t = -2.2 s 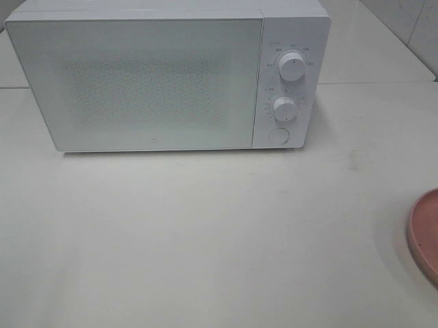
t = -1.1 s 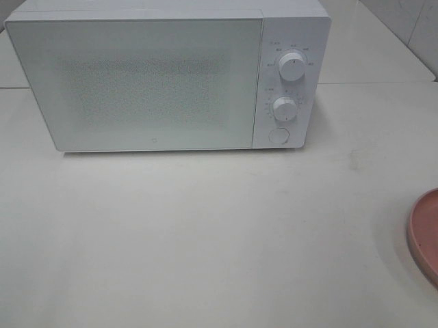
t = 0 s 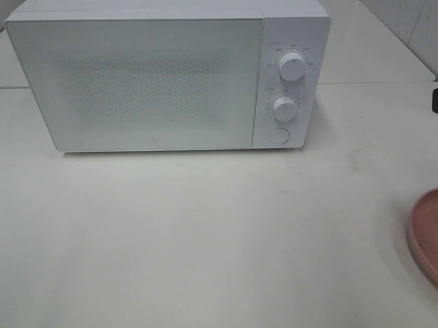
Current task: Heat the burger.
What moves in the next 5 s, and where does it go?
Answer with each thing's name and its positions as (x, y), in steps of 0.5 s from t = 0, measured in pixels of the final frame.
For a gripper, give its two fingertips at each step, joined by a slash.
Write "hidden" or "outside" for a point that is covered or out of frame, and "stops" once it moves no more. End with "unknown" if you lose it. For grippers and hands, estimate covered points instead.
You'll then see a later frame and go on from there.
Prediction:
black robot gripper: outside outside (423, 113)/(426, 113) (380, 146)/(383, 146) (344, 164)/(347, 164) (336, 168)/(339, 168) (335, 169)/(337, 170) (335, 170)/(336, 172) (335, 171)/(336, 174) (320, 160)/(320, 163) (302, 148)/(302, 151)

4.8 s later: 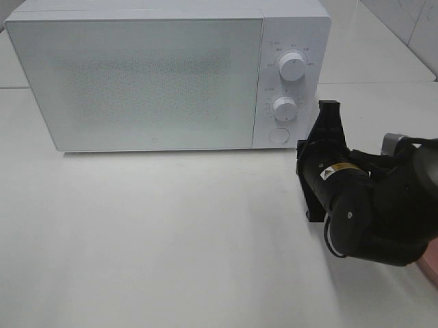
white microwave door: (142, 85) (142, 85) (142, 85) (142, 85) (142, 85) (133, 103) (115, 133) (105, 143) (101, 146) stops
black robot gripper: (308, 150)/(308, 153) (293, 144)/(293, 147) (288, 141)/(288, 143) (284, 137)/(284, 140) (280, 135)/(280, 138) (278, 134)/(278, 137) (278, 134)/(278, 137) (280, 133)/(280, 136) (279, 137)/(280, 140) (285, 147)/(289, 148) (319, 172)/(342, 167)

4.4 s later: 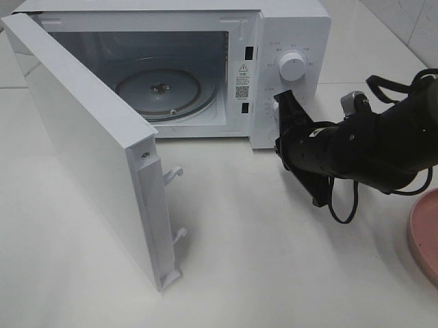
pink plate: (430, 236) (430, 236) (430, 236) (430, 236) (430, 236) (430, 236) (430, 236) (430, 236) (432, 237) (435, 241) (437, 243)
black robot gripper: (278, 141)/(279, 144) (313, 167)/(331, 163) (347, 193)/(384, 182) (382, 219)/(437, 202) (391, 220)/(437, 206) (392, 227)/(437, 213) (390, 242)/(436, 229) (399, 246)/(429, 238) (409, 249)/(426, 245) (420, 252)/(430, 246) (428, 252)/(434, 246)

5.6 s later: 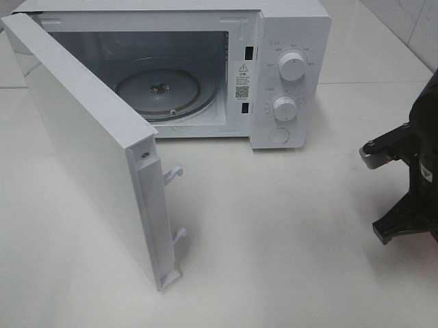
pink plate: hidden hidden hidden (412, 191) (383, 195) (346, 186) (312, 178) (282, 171) (260, 164) (245, 148) (224, 136)
burger: hidden hidden hidden (418, 165) (377, 168) (327, 157) (287, 149) (256, 143) (233, 138) (220, 124) (200, 115)
black robot gripper: (437, 245)/(437, 240) (437, 242)/(437, 237) (436, 238)/(437, 232) (426, 224)/(427, 218) (404, 212)/(405, 205) (372, 183)/(372, 174) (343, 162)/(344, 153) (317, 150)/(319, 141) (297, 138)/(300, 131) (288, 118)/(292, 110) (263, 105)/(267, 97)

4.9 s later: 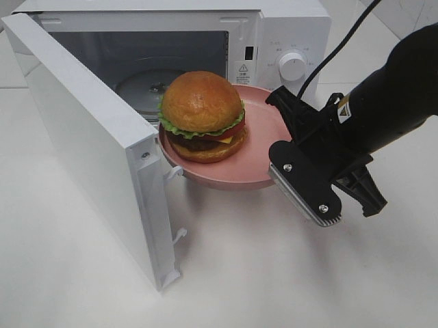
pink plate: (227, 137) (214, 132) (197, 119) (180, 107) (163, 94) (162, 85) (164, 87) (164, 87) (165, 90) stops
burger: (203, 116) (188, 112) (171, 99) (154, 86) (138, 73) (143, 64) (145, 66) (143, 70) stops
black robot gripper: (267, 105)/(270, 98) (249, 102)/(253, 95) (229, 90)/(232, 82) (209, 77)/(212, 69) (189, 64)/(192, 56) (184, 55)/(186, 48) (183, 57)/(185, 49) (178, 66)/(181, 48) (184, 101)/(184, 45) (193, 127)/(192, 40) (210, 139)/(212, 38)

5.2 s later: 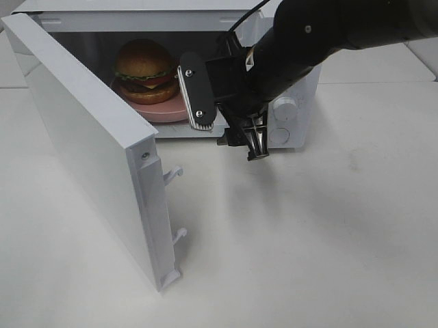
black robot gripper: (218, 143)/(222, 38) (253, 154)/(272, 43) outside outside outside outside outside outside outside outside outside

